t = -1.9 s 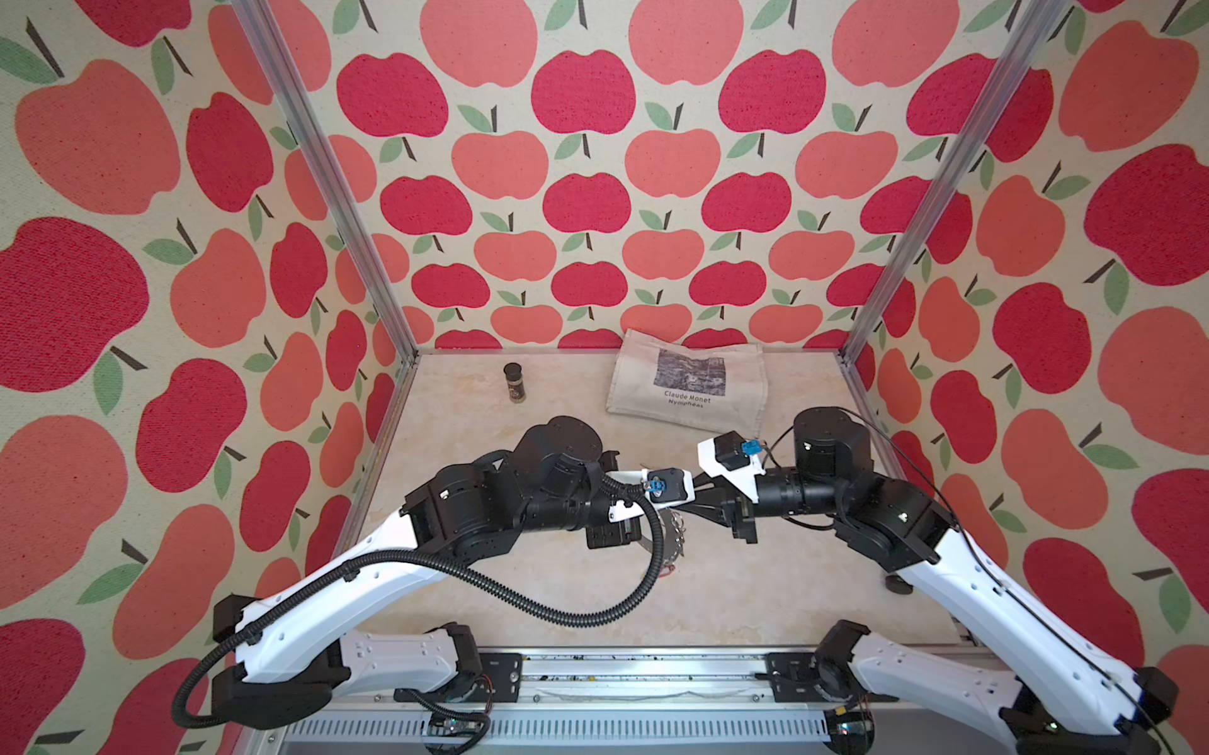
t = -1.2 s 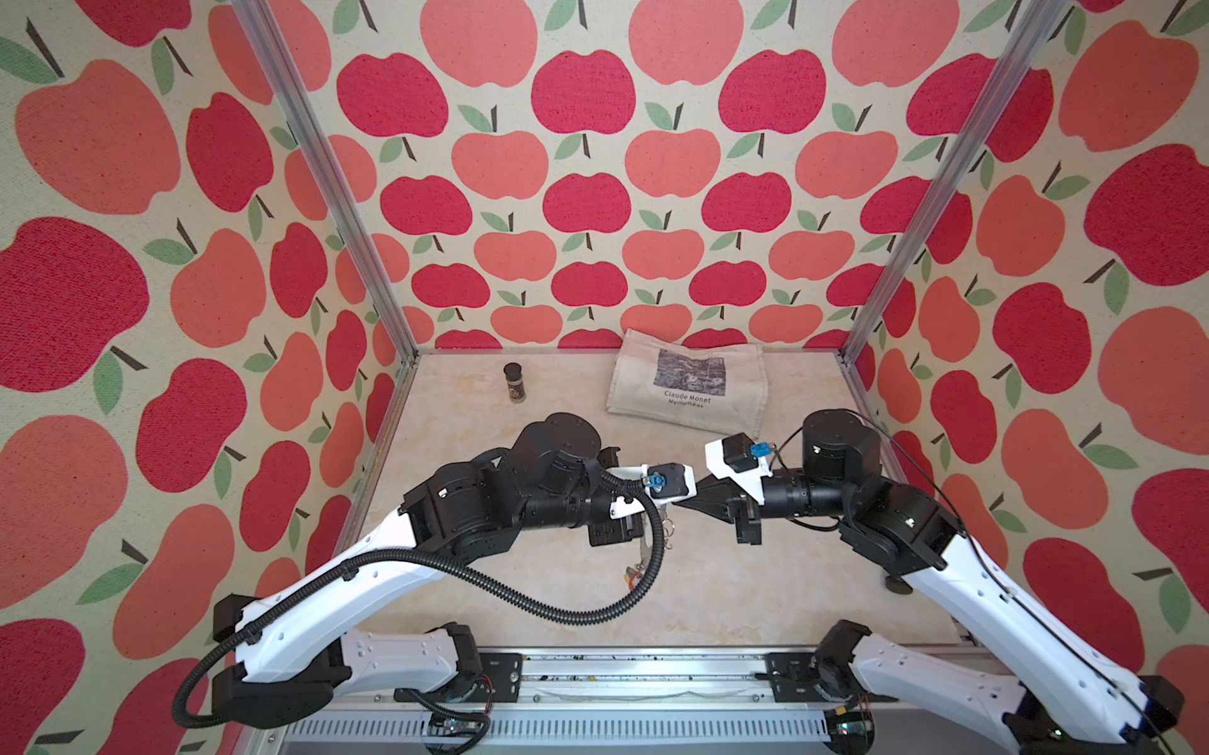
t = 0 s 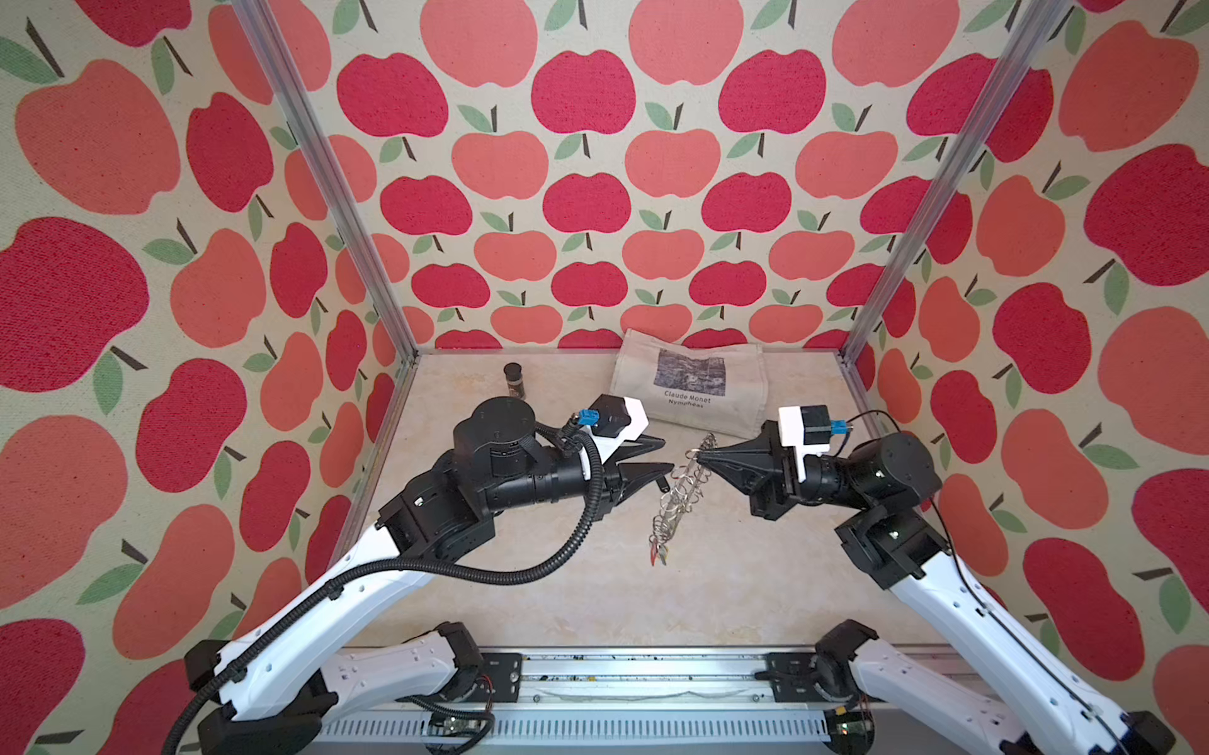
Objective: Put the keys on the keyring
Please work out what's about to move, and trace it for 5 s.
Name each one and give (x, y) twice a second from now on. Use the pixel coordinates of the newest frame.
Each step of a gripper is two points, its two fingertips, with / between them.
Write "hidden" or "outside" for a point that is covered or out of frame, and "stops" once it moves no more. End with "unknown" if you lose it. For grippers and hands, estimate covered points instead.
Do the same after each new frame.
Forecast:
large metal keyring with small rings and red tag: (682, 491) (684, 481) (678, 485) (676, 489) (682, 508) (678, 495) (680, 492) (682, 489) (691, 492) (706, 484) (697, 468)
robot's left gripper: (664, 444)/(672, 466) (672, 454)/(677, 469) (677, 450)/(681, 463) (685, 456)/(685, 458) (682, 477)/(682, 478) (681, 475)/(681, 476) (686, 475)/(686, 475) (687, 476)/(687, 477) (685, 449)/(688, 468) (675, 432)/(683, 454) (689, 439)/(695, 461)
robot's right gripper: (700, 457)/(700, 457) (693, 457)/(693, 457) (691, 458)/(691, 458) (691, 461)/(690, 457) (711, 490)/(718, 448) (705, 489)/(709, 457) (691, 489)/(692, 472) (691, 478)/(691, 478) (701, 461)/(701, 460) (714, 452)/(714, 452) (712, 451)/(712, 451)

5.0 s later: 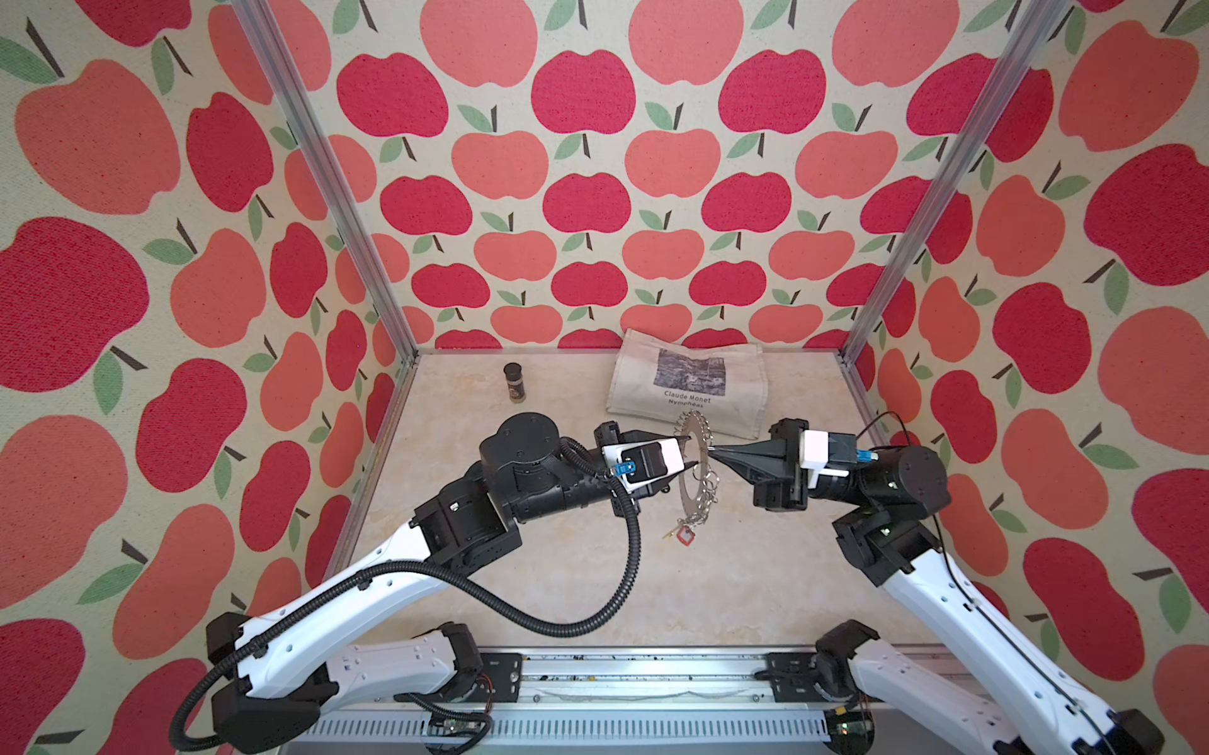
large metal keyring with small rings and red tag: (697, 468) (695, 483) (701, 479) (695, 476) (682, 504) (678, 494) (674, 483) (690, 495) (700, 471) stops
robot's left gripper: (689, 439)/(695, 461) (698, 445)/(702, 457) (706, 451)/(706, 453) (696, 460)/(697, 461) (683, 473)/(683, 475) (683, 473)/(683, 474) (685, 472)/(685, 473) (688, 458)/(689, 471) (675, 427)/(683, 452) (695, 435)/(699, 451) (707, 442)/(709, 452)
robot's right gripper: (712, 451)/(712, 451) (712, 452)/(712, 452) (713, 451)/(713, 451) (728, 474)/(737, 439) (713, 476)/(716, 453) (697, 486)/(698, 468) (694, 477)/(694, 471) (701, 464)/(701, 464) (714, 448)/(714, 448) stops

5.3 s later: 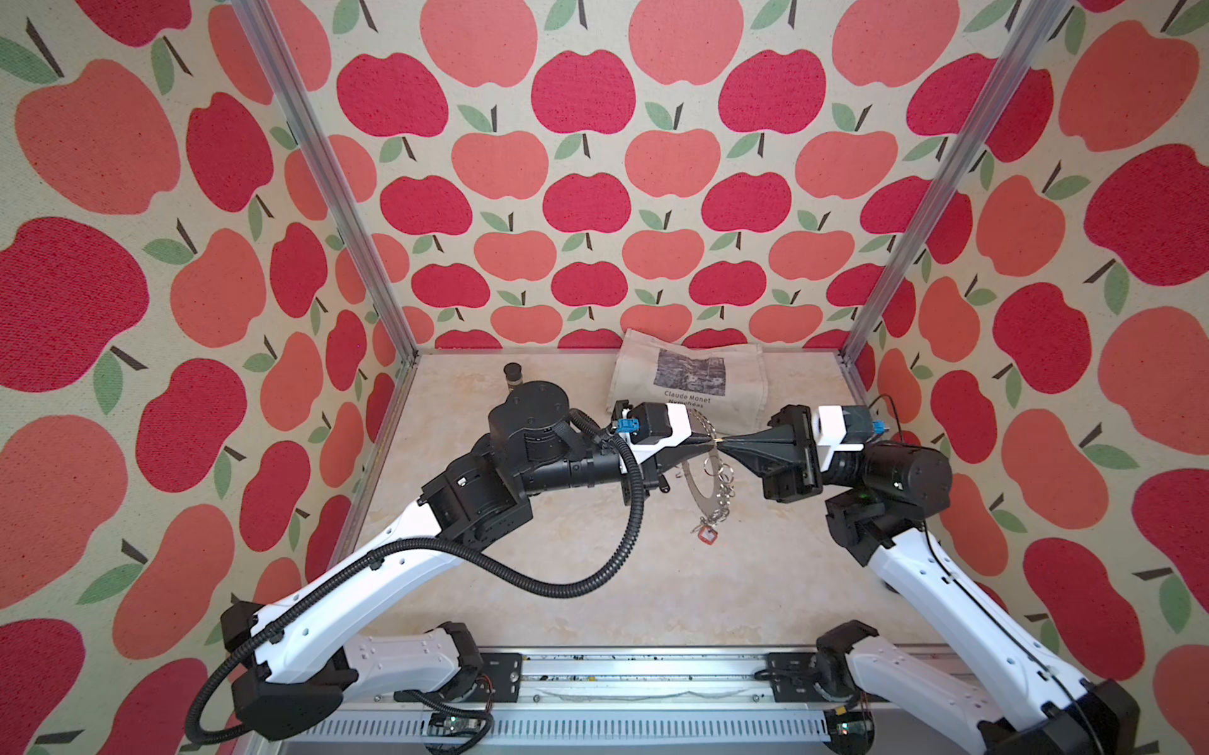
large metal keyring with small rings and red tag: (708, 468) (710, 474) (710, 496) (707, 489) (712, 479) stops
robot's left gripper: (709, 439)/(711, 446) (712, 444)/(712, 445) (710, 466)/(710, 468) (707, 468)/(707, 470) (707, 471)/(707, 473) (701, 449)/(704, 467) (698, 427)/(704, 445) (716, 432)/(720, 448) (722, 433)/(725, 447) stops
robot's right gripper: (721, 444)/(721, 443) (721, 447)/(720, 441) (729, 481)/(732, 454) (716, 483)/(717, 469) (712, 474)/(712, 473) (721, 458)/(721, 457) (731, 440)/(731, 439) (737, 442)/(737, 441) (736, 442)/(736, 441) (733, 444)/(733, 444) (730, 461)/(730, 443)

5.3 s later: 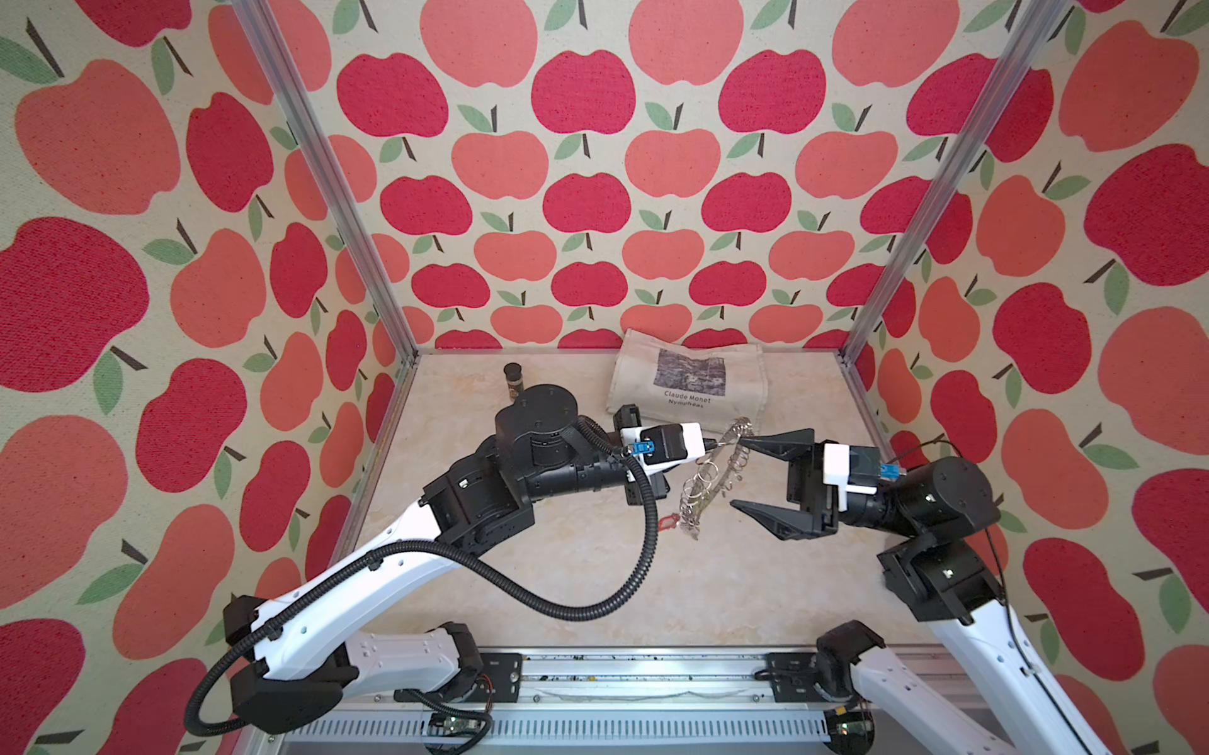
large metal keyring with small rings and red tag: (714, 476) (703, 477) (662, 488) (631, 500) (595, 493) (581, 486) stops
robot's left gripper: (713, 443)/(713, 444) (704, 449)/(704, 450) (670, 461)/(671, 462) (630, 474)/(631, 475) (584, 466)/(585, 467) (567, 460)/(567, 460) stops
robot's right gripper: (733, 499)/(738, 441) (721, 489)/(738, 429) (705, 456)/(734, 434) (680, 481)/(714, 464) (646, 465)/(676, 453) (631, 470)/(660, 459) (628, 489)/(657, 480) (631, 498)/(659, 491) (613, 510)/(639, 503) (633, 495)/(661, 484) (622, 512)/(650, 499)

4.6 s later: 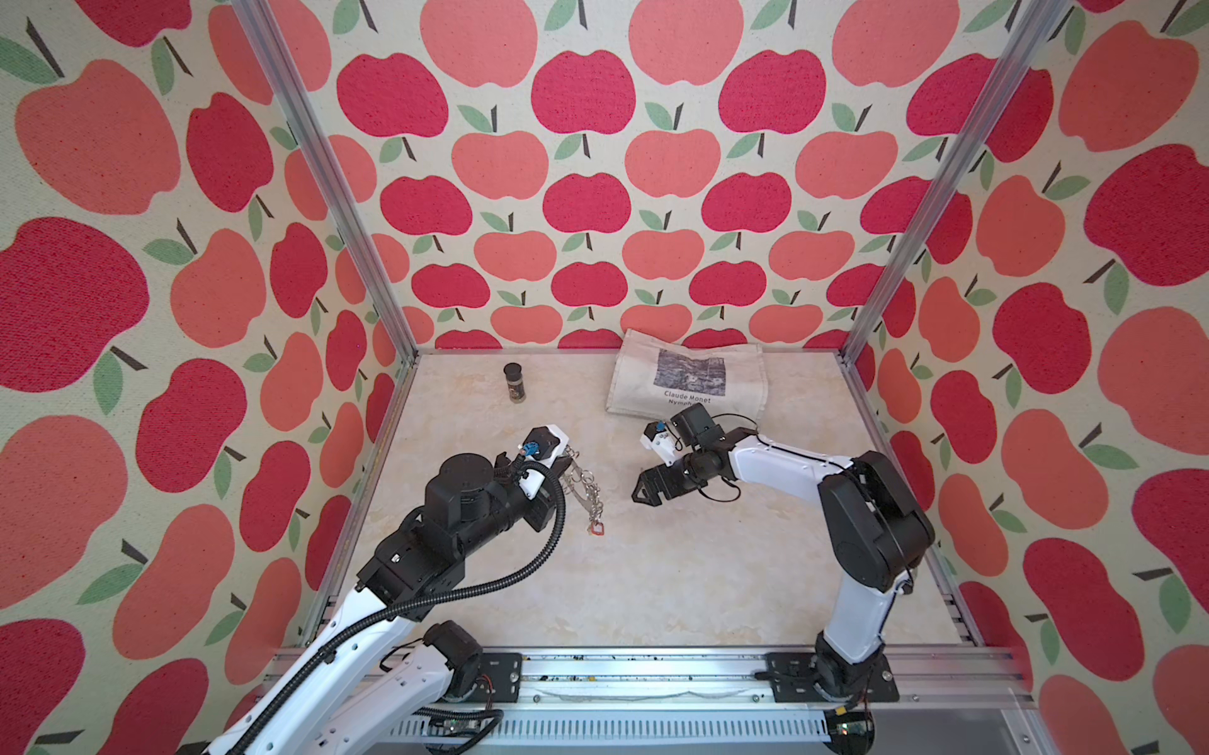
large metal keyring with small rings and red tag: (582, 485) (582, 483) (580, 484) (578, 485) (578, 485) (578, 485) (577, 485) (577, 485) (582, 485) (617, 484) (647, 478)
key with black tag: hidden hidden hidden (640, 491) (640, 491) (640, 490) (639, 488) (637, 486) (635, 471) (668, 469) (691, 473)
robot's left gripper: (569, 459)/(569, 460) (568, 458)/(569, 459) (568, 458)/(569, 459) (566, 458)/(566, 459) (565, 458)/(566, 459) (564, 459)/(564, 459) (564, 459)/(564, 459) (563, 459)/(564, 459) (572, 458)/(573, 459) (616, 454)/(617, 455) (652, 452)/(652, 453)
robot's right gripper: (634, 498)/(663, 487) (617, 515)/(645, 503) (643, 499)/(660, 485) (648, 493)/(656, 482) (645, 494)/(651, 485) (643, 491)/(648, 484) (643, 489)/(647, 483) (644, 484)/(644, 484) (639, 464)/(639, 464) (672, 456)/(672, 455) (705, 469)/(705, 469)

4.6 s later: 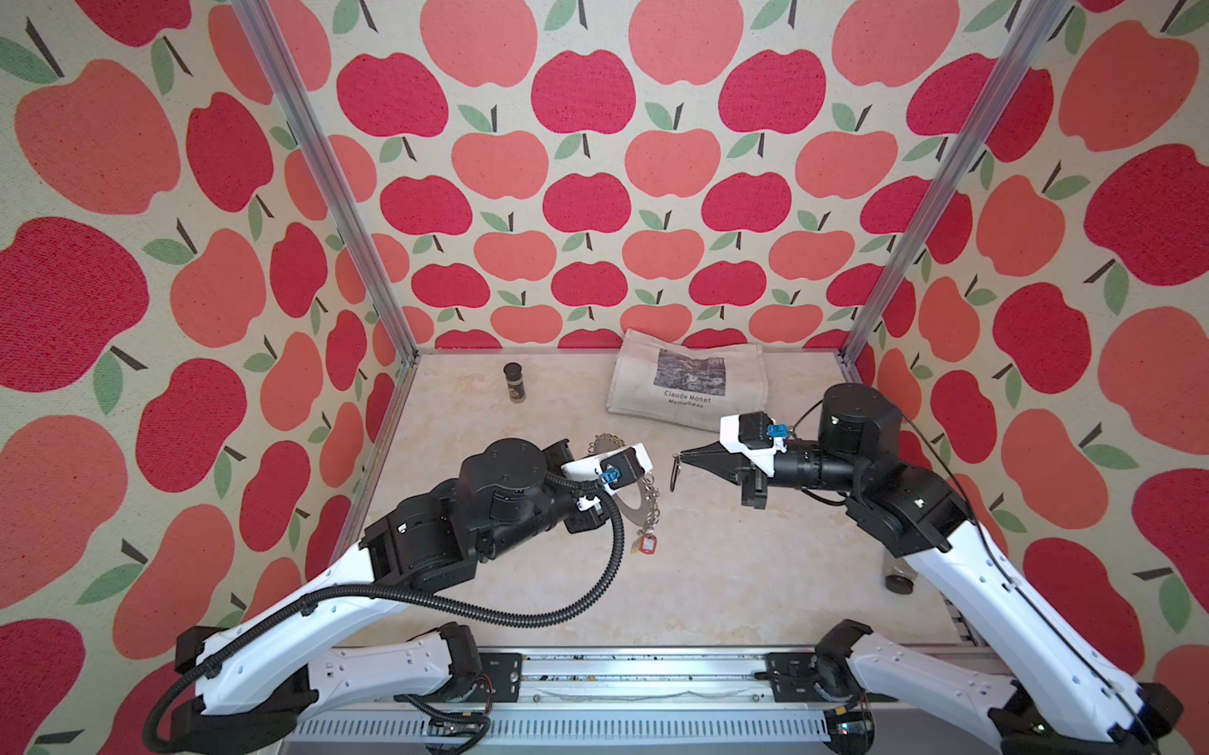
large metal keyring with small rings and red tag: (625, 483) (652, 477) (663, 477) (667, 477) (668, 476) (671, 476) (673, 476) (678, 479) stops
robot's left gripper: (627, 457)/(628, 458) (658, 451)/(658, 452) (669, 454)/(670, 455) (674, 458)/(674, 459) stops
robot's right gripper: (682, 457)/(682, 457) (707, 470)/(707, 469) (707, 468)/(708, 467) (701, 463)/(701, 463) stops

